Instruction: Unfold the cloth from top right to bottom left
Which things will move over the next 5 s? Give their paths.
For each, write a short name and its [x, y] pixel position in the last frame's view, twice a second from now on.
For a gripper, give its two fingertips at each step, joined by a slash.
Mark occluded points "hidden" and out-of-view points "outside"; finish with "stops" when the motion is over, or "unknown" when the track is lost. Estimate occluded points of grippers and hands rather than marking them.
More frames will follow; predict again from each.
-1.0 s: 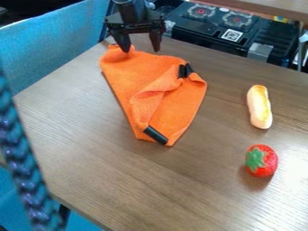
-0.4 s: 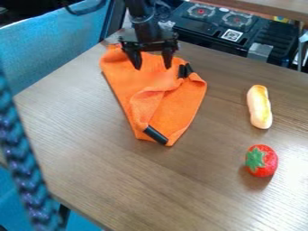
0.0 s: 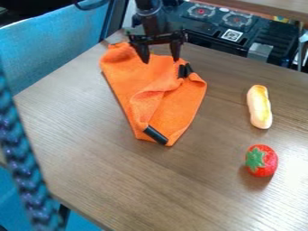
orange cloth with black tape: [154, 92] [154, 92] [154, 92] [154, 92] [149, 92] [144, 93] [138, 93] [131, 95] [121, 97] [112, 101] [110, 103]
black robot gripper: [146, 63]/[176, 61] [150, 72]/[181, 73] [156, 76]/[181, 77] [166, 77]/[175, 78] [143, 77]/[150, 78] [113, 77]/[120, 76] [82, 77]/[90, 75] [63, 82]/[70, 79] [47, 91]/[55, 88] [30, 98]/[38, 96] [26, 100]/[35, 99]

